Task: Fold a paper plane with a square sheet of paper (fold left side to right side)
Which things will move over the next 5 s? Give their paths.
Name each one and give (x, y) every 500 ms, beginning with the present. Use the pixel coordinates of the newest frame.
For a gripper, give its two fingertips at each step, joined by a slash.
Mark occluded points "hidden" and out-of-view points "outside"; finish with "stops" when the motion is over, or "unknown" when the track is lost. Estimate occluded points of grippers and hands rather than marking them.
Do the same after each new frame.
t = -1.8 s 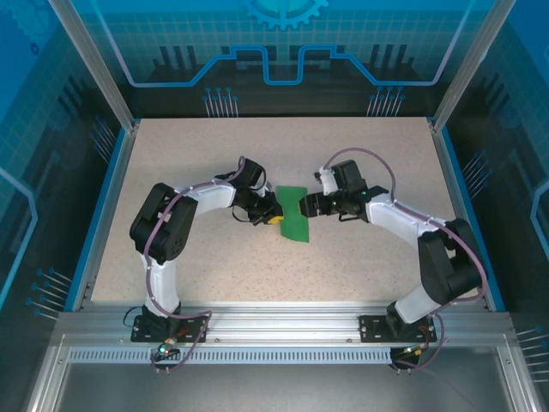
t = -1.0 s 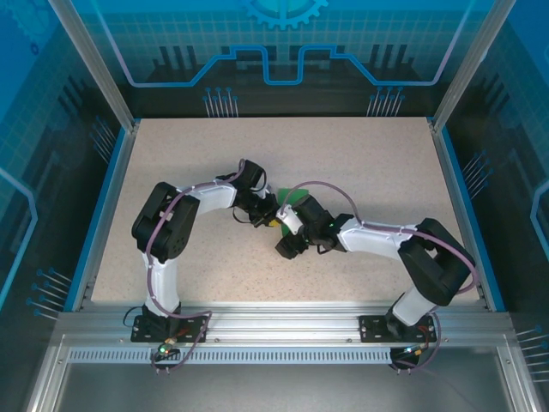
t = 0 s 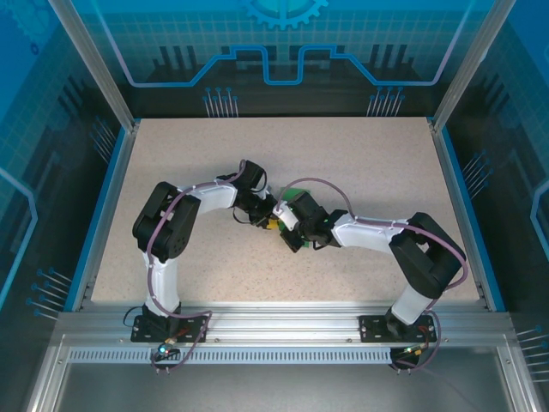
robot's left gripper: (281, 225)/(286, 221) (266, 215)/(274, 209) (290, 201)/(293, 199) (291, 211)/(294, 209) stops
robot's right gripper: (285, 234)/(285, 234) (285, 234)/(285, 234) (285, 236)/(285, 236) (286, 234)/(286, 234) (290, 232)/(290, 232) (292, 232)/(292, 232) (295, 231)/(295, 231) (297, 229)/(297, 229) (299, 228)/(299, 228) stops

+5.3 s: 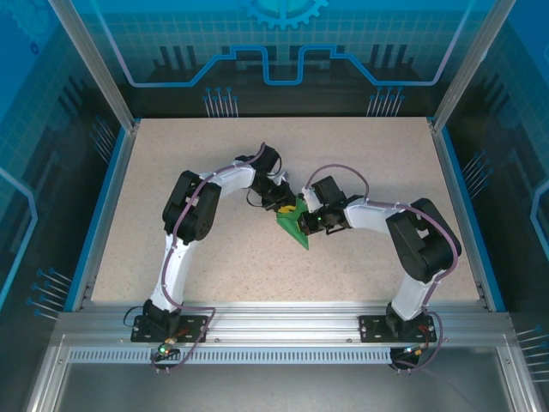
robot's left gripper: (292, 211)/(295, 210) (292, 212)/(295, 210) (292, 212)/(296, 210) (290, 199)/(297, 196) (277, 208)/(281, 206) (291, 222)/(295, 221) (288, 226)/(292, 225) (285, 229)/(289, 228) (284, 230)/(287, 230) stops
robot's right gripper: (301, 226)/(301, 226) (301, 227)/(301, 227) (301, 228)/(301, 228) (300, 228)/(300, 228) (300, 228)/(300, 228) (300, 228)/(300, 228) (300, 228)/(300, 228) (300, 228)/(300, 228) (299, 228)/(301, 228) (303, 220)/(309, 219) (294, 230)/(294, 230)

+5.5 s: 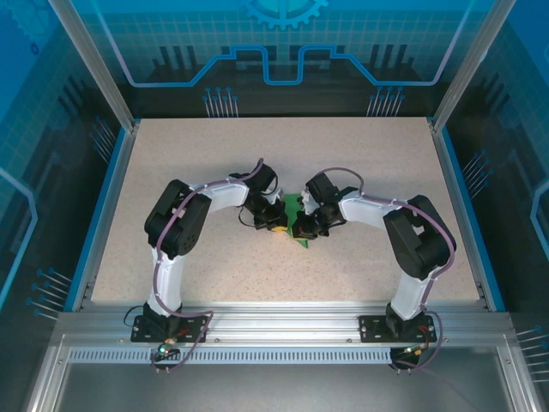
robot's left gripper: (285, 230)/(285, 230) (285, 230)/(285, 230) (285, 230)/(285, 230) (285, 231)/(285, 231) (286, 231)/(286, 231) (286, 231)/(286, 231) (286, 231)/(286, 231) (285, 227)/(287, 227) (294, 232)/(296, 232) (294, 236)/(295, 236) (292, 236)/(293, 236)
robot's right gripper: (294, 237)/(294, 237) (298, 242)/(298, 242) (299, 244)/(299, 244) (302, 247)/(302, 247) (309, 253)/(309, 253) (310, 248)/(310, 248) (302, 241)/(302, 241) stops

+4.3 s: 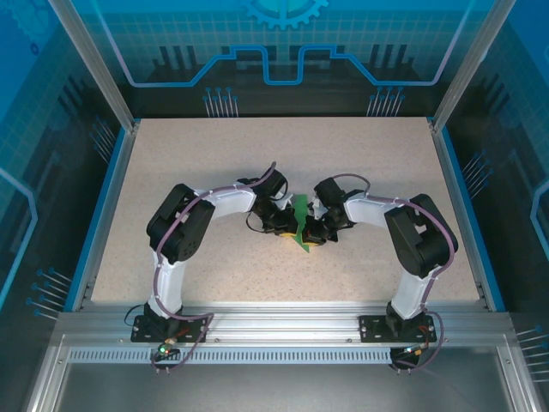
robot's left gripper: (294, 235)/(296, 235) (293, 236)/(294, 236) (289, 232)/(290, 232) (280, 224)/(281, 224) (267, 212)/(271, 211) (252, 208)/(267, 204) (265, 221)/(279, 213) (280, 227)/(289, 221) (284, 222)/(290, 218) (287, 219)/(292, 216) (288, 217)/(293, 214)
robot's right gripper: (305, 243)/(305, 243) (305, 243)/(305, 243) (305, 244)/(305, 244) (305, 244)/(305, 244) (304, 243)/(304, 243) (305, 222)/(316, 222) (305, 215)/(320, 214) (307, 222)/(321, 220) (296, 241)/(310, 236) stops

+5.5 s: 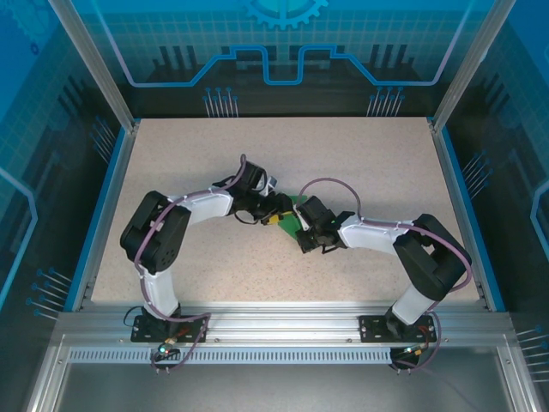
robot's left gripper: (282, 218)/(292, 211) (271, 203)/(279, 198) (283, 221)/(290, 217) (285, 220)/(294, 215) stops
robot's right gripper: (303, 238)/(304, 238) (301, 240)/(301, 240) (302, 241)/(302, 241) (301, 241)/(301, 241) (300, 242)/(301, 242) (298, 242)/(302, 241) (302, 221)/(307, 221) (298, 221)/(302, 222) (297, 221)/(299, 222) (302, 223)/(302, 223) (304, 222)/(304, 222)

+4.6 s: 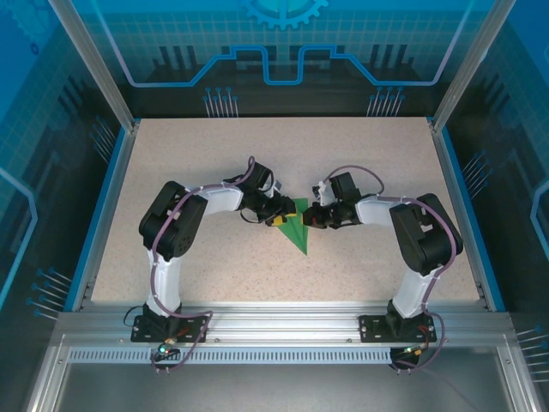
robot's left gripper: (285, 222)/(295, 216) (285, 222)/(295, 216) (285, 221)/(295, 216) (285, 221)/(295, 215) (292, 216)/(295, 214) (299, 217)/(300, 216) (296, 220)/(297, 220) stops
robot's right gripper: (302, 222)/(302, 222) (304, 222)/(304, 222) (306, 224)/(306, 224) (306, 225)/(306, 225) (306, 225)/(306, 225) (306, 225)/(306, 225) (306, 225)/(306, 225) (305, 224)/(306, 224) (302, 219)/(304, 219) (298, 236)/(299, 236) (301, 245)/(303, 245)

